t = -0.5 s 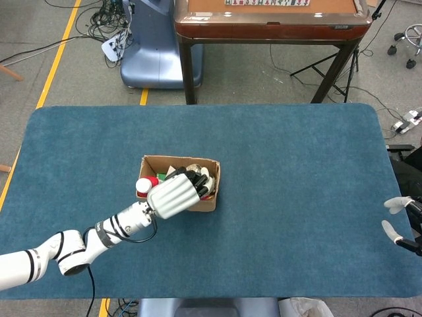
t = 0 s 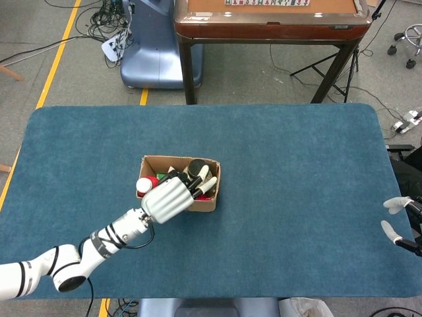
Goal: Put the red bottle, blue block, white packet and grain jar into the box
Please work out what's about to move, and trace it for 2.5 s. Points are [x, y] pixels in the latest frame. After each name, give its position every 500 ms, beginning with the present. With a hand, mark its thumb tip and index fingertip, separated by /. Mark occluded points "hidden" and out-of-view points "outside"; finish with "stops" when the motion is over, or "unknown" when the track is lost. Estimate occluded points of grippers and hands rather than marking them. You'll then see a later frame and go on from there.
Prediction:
left robot hand: [194, 198]/[216, 178] [165, 214]/[188, 193] [123, 225]/[140, 201] [91, 232]/[98, 205] [74, 240]/[76, 217] [67, 243]/[69, 221]

